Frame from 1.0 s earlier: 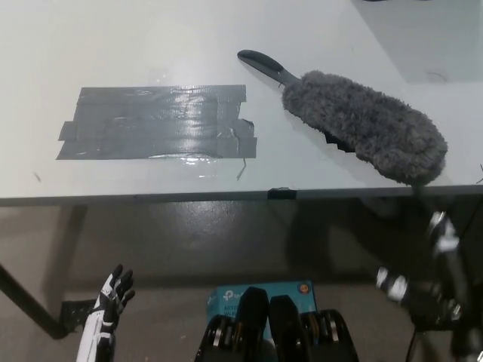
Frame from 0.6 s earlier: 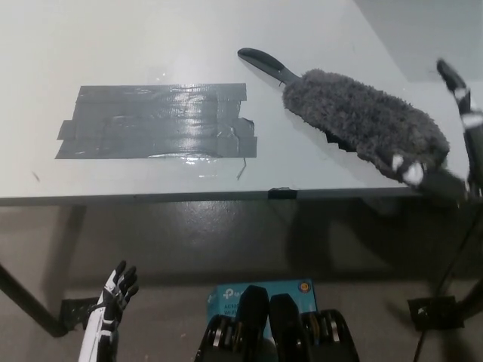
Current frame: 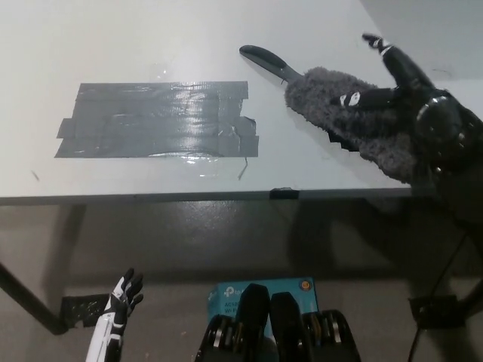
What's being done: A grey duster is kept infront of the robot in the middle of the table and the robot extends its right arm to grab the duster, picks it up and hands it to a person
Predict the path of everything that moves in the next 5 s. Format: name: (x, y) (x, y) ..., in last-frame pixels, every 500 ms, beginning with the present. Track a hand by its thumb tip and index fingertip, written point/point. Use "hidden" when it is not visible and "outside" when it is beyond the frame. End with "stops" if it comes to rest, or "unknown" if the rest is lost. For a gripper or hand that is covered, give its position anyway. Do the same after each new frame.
grey fluffy duster: (356, 119) (356, 119) (352, 119) (346, 119) (328, 120) (300, 123) (299, 149) (300, 182) (322, 174) (340, 152) hidden
left robot hand: (142, 296)/(132, 269) (143, 289)/(135, 262) (144, 284)/(137, 257) (142, 277)/(136, 250) (142, 277)/(135, 250) (143, 281)/(134, 251) (145, 282)/(134, 252) (146, 282)/(134, 251) (147, 281)/(134, 250) (148, 278)/(134, 246) (147, 274)/(134, 241)
right robot hand: (331, 101)/(363, 35) (337, 137)/(371, 87) (340, 150)/(365, 101) (334, 139)/(358, 99) (322, 129)/(340, 98) (301, 124)/(321, 103) (300, 146)/(319, 135) (303, 175)/(318, 169) (329, 169)/(331, 165) (348, 146)/(334, 138) (332, 136)/(308, 112)
human hand: outside outside outside outside outside outside outside (293, 40)/(257, 62) (315, 70)/(282, 84) (332, 48)/(306, 51) outside

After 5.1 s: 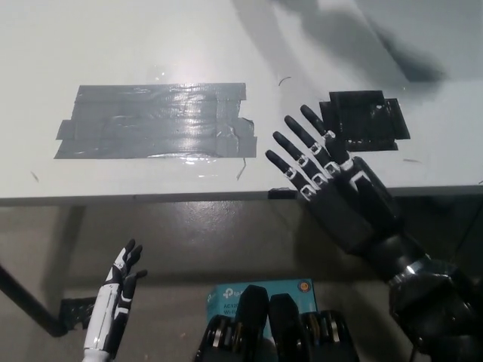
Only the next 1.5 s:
right robot hand: (328, 134)/(303, 106) (362, 201)/(346, 162) (355, 259)/(372, 223) (342, 286)/(377, 247)

